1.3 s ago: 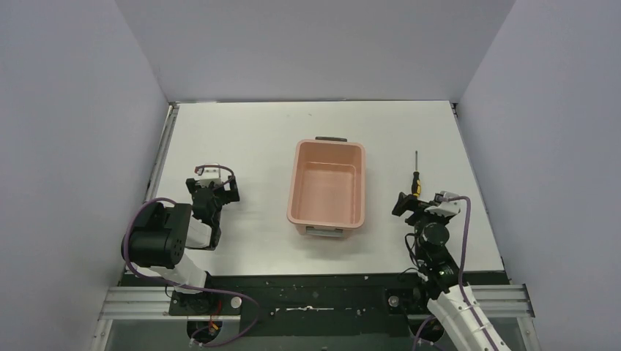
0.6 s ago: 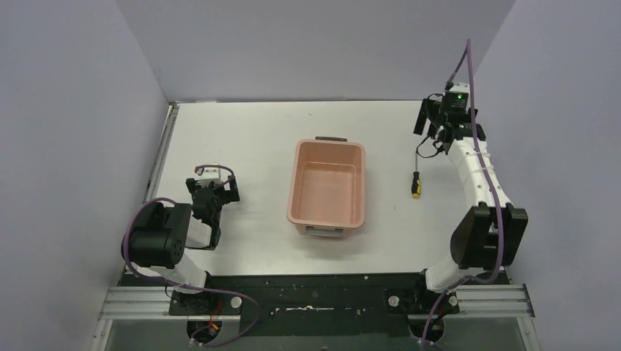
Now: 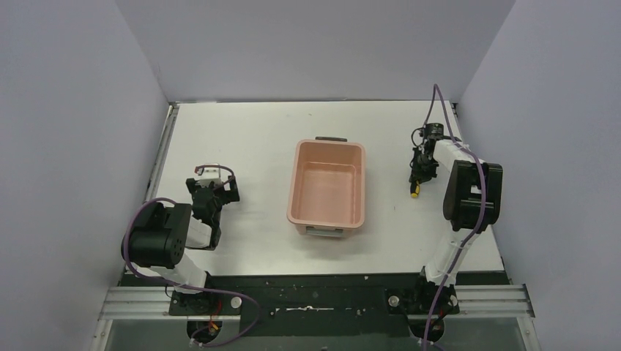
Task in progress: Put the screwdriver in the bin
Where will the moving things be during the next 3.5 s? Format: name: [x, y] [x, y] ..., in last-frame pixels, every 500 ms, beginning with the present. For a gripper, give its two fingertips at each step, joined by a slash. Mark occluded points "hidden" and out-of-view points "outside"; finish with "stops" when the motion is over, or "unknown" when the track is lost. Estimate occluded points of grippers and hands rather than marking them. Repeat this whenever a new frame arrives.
black and yellow screwdriver: [416, 175] [410, 148] [361, 160] [325, 191] [328, 202] stops
right gripper: [411, 181]/[421, 182] [405, 154]/[415, 156] [357, 166]/[367, 166] [320, 199]/[331, 197] [319, 208]/[337, 205] [343, 176]/[383, 175] [393, 156]/[445, 163] [400, 183]/[448, 194]

